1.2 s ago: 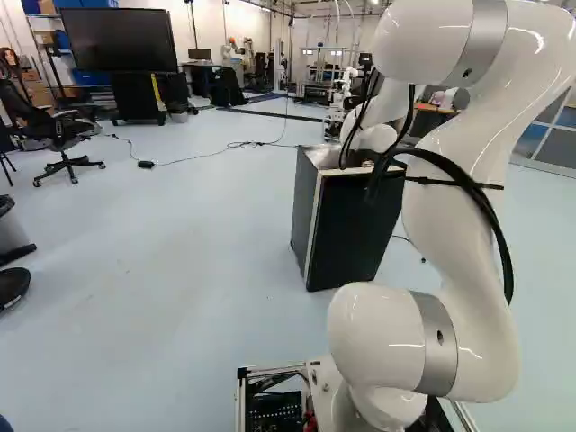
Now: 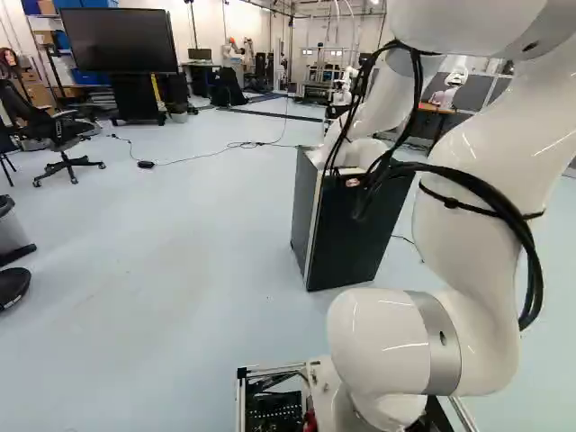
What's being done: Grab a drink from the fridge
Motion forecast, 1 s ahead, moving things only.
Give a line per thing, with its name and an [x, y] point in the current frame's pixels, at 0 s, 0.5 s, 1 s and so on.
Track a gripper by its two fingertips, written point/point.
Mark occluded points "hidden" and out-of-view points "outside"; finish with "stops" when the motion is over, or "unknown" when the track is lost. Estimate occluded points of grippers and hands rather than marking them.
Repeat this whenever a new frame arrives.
robot's right gripper: [328, 142]/[340, 142] [318, 157]/[331, 157] [312, 173]/[326, 173]

